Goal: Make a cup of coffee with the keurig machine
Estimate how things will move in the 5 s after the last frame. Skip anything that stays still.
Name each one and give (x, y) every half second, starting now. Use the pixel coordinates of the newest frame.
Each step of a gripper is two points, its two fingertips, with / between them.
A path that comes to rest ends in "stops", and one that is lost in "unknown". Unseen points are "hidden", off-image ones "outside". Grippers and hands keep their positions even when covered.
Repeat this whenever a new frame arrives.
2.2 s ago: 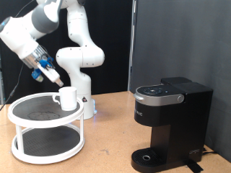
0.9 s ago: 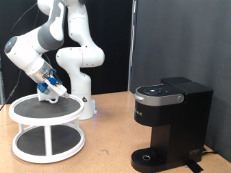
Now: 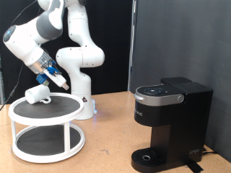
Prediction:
white mug: (38, 94) (38, 94) (38, 94) (48, 94) (52, 94) stops
gripper: (61, 83)/(67, 88) (58, 76)/(65, 81) (58, 72)/(65, 77) (58, 71)/(65, 75) (57, 70)/(65, 75) (44, 71)/(56, 74) (36, 69)/(48, 71) (35, 71)/(46, 74) (35, 79)/(48, 83) (36, 87)/(49, 91) (40, 91)/(54, 96)

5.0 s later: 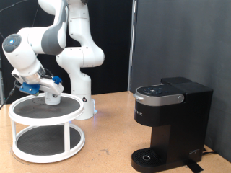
white mug: (52, 94) (53, 93) (55, 91) (54, 86) (53, 75) (59, 73) (75, 75) (87, 79) (99, 83) (111, 84) (113, 86)
gripper: (40, 91)/(54, 96) (45, 94)/(55, 97) (49, 94)/(51, 94) (49, 90)/(49, 90) (46, 77)/(46, 77) (52, 76)/(52, 76) (68, 79)/(68, 79) (74, 84)/(74, 84) (85, 87)/(85, 87) (103, 88)/(103, 88) (103, 88)/(103, 88)

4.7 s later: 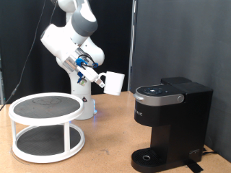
white mug: (113, 83) (113, 88) (112, 101) (110, 113) (116, 121) (122, 127) (129, 132) (136, 135) (141, 140) (144, 143) (144, 146)
gripper: (103, 87)/(103, 87) (103, 91)/(103, 91) (103, 103)/(103, 103) (101, 114)/(101, 115) (101, 123)/(101, 123) (110, 128)/(110, 128) (119, 134)/(119, 134) (124, 136)/(125, 136) (130, 141)/(130, 141) (133, 145)/(133, 145) (135, 145)/(135, 145)

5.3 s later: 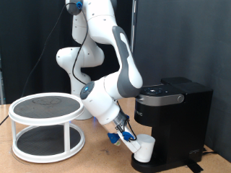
gripper: (135, 144)/(135, 144) (131, 141)/(137, 150) (126, 132)/(133, 142) (119, 120)/(126, 128) (119, 113)/(128, 120) (121, 97)/(131, 103) (120, 84)/(131, 88) (124, 71)/(134, 71) (124, 61)/(133, 60) (126, 57)/(136, 56) (123, 58)/(136, 58)

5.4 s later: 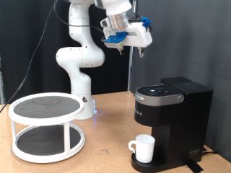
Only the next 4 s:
gripper: (125, 54)/(139, 56) (129, 55)/(143, 58) (135, 63)/(150, 67) (140, 70)/(155, 75) (148, 77)/(150, 78) (150, 82)/(150, 82) (150, 86)/(150, 86) (150, 89)/(150, 89) (151, 89)/(151, 89)

